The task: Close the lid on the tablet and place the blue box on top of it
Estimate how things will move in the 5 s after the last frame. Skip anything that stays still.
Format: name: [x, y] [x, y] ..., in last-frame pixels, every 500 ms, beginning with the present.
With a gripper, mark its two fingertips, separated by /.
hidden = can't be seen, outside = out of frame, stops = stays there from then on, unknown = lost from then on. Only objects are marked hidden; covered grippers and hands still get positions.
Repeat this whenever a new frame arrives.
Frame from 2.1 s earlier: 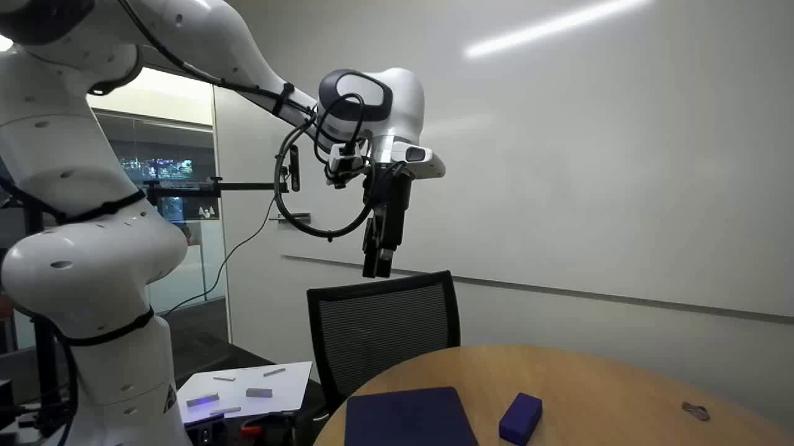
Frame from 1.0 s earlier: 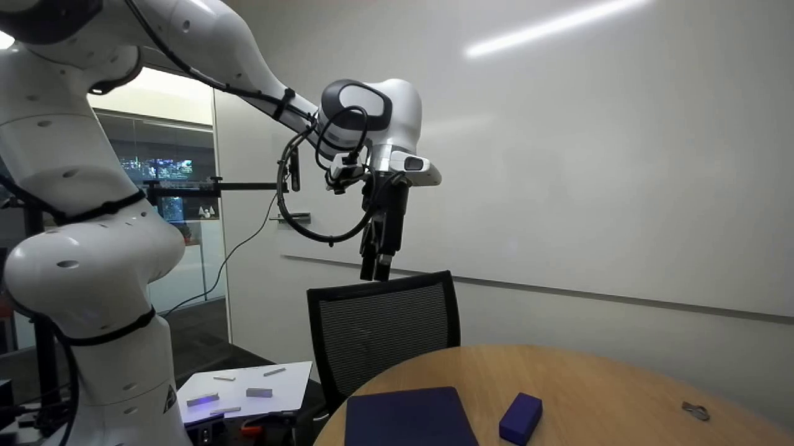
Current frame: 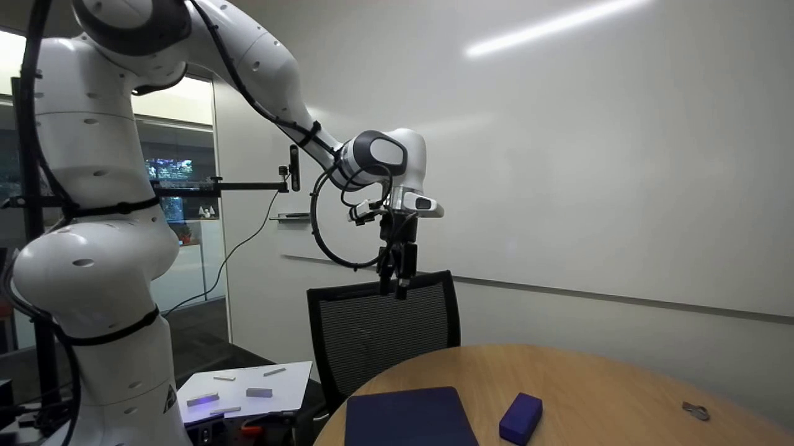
gripper: [401, 299]/[384, 295] [406, 309]/[395, 305] [397, 325]/[394, 321] [397, 344]/[393, 338] [411, 355]/[402, 348] [414, 357]/[403, 350] [417, 360]/[406, 353] [427, 367]/[416, 359] [430, 376]/[422, 368] [433, 387]/[427, 381] [432, 394]/[427, 387]

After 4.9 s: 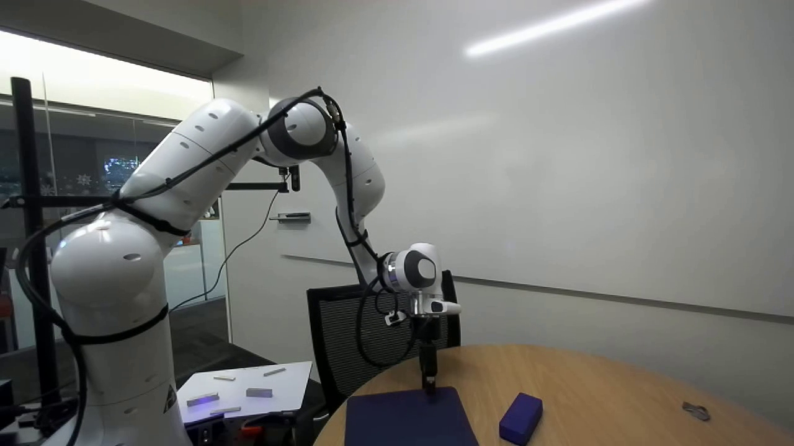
dark blue tablet lid: [408, 419] [408, 419] [408, 419] [407, 416] [415, 414] [420, 409] [425, 403] [426, 401] [422, 404] [425, 408] [425, 411]
gripper: [431, 394]/[426, 387] [438, 397]/[434, 390] [439, 400]/[436, 395] [437, 406]/[436, 404] [444, 403]/[444, 402] [458, 399]/[458, 398] [464, 388]/[464, 386] [461, 371]/[460, 369] [458, 382]/[457, 379] [462, 395]/[462, 391] [469, 398]/[470, 394]

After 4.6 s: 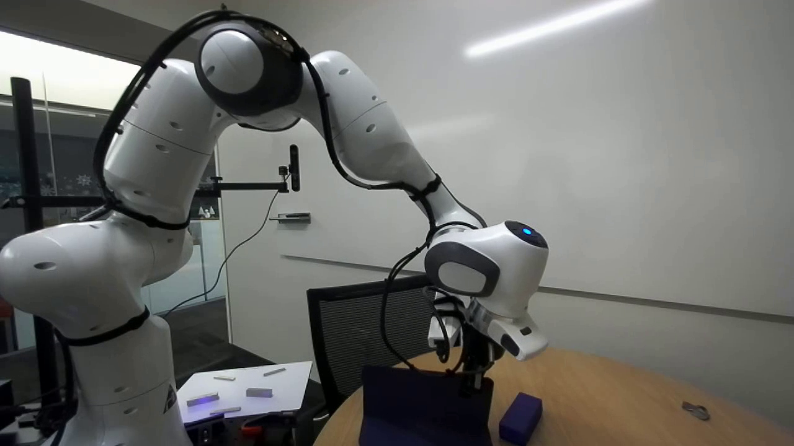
dark blue tablet lid: [426, 409] [425, 411] [420, 414] [414, 418] [409, 423] [404, 428] [396, 434] [391, 439] hidden hidden hidden
gripper: [464, 396]/[464, 392] [469, 399]/[469, 395] [459, 395]/[459, 391] [456, 401]/[456, 396] [458, 415]/[458, 410] [460, 421]/[460, 415] [460, 440]/[460, 434] outside outside/[459, 440] outside/[467, 440] outside/[487, 418]

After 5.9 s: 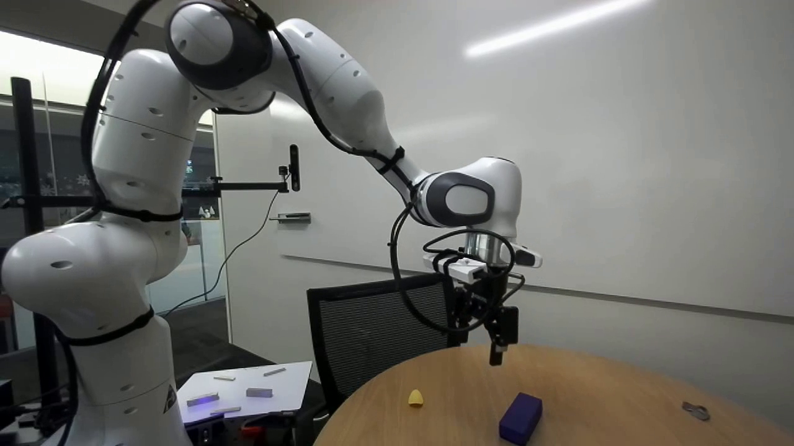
gripper: [495, 365]/[463, 344] [493, 349]/[461, 333] [495, 357]/[459, 341] [509, 368]/[472, 353] [525, 381]/[487, 366] [540, 392]/[500, 376] [542, 406]/[502, 388] [543, 417]/[503, 398] [544, 426]/[502, 407] [539, 432]/[505, 416] [536, 432]/[511, 420]

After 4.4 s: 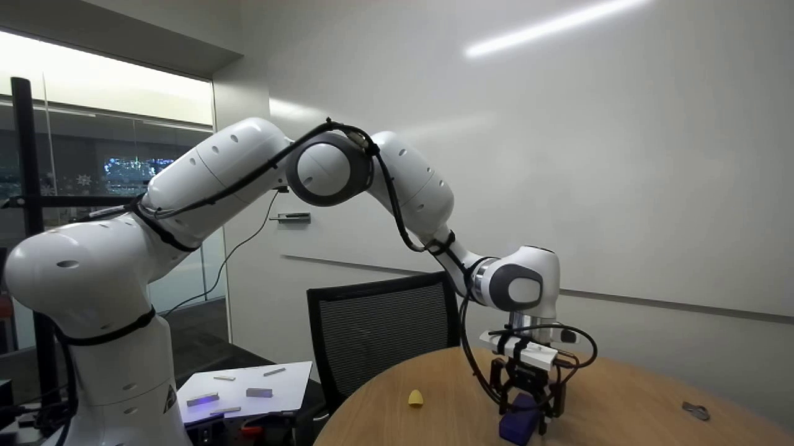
blue rectangular box: [521, 419] [522, 420] [531, 400] [534, 367] [506, 375] [491, 388] [479, 404] [452, 419] [427, 428] [412, 437] [408, 443]
gripper: [542, 431]/[503, 413] [535, 433]/[510, 421] [543, 413]/[518, 400] [544, 378]/[520, 366] [508, 382]/[493, 368] [482, 400]/[475, 386] [474, 412]/[472, 398] [441, 431]/[444, 415] [416, 441]/[420, 423] outside/[407, 437] outside

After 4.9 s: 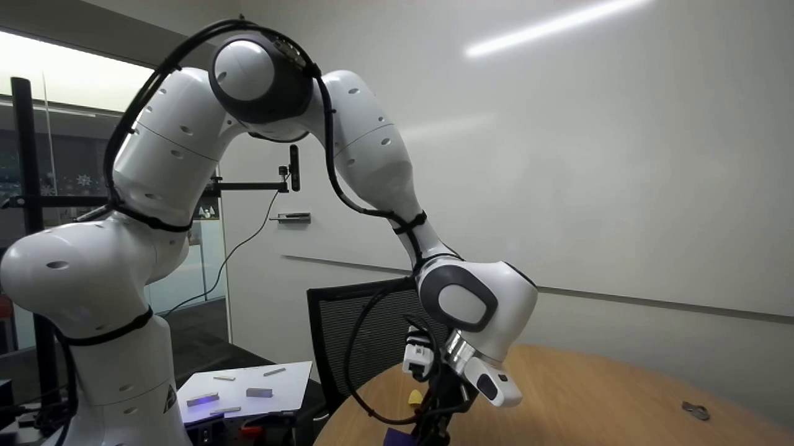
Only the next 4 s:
gripper: outside outside outside/[419, 431] [465, 402]/[446, 381] [482, 344]/[459, 332] [469, 323]/[449, 313] [432, 309]/[418, 298] stops

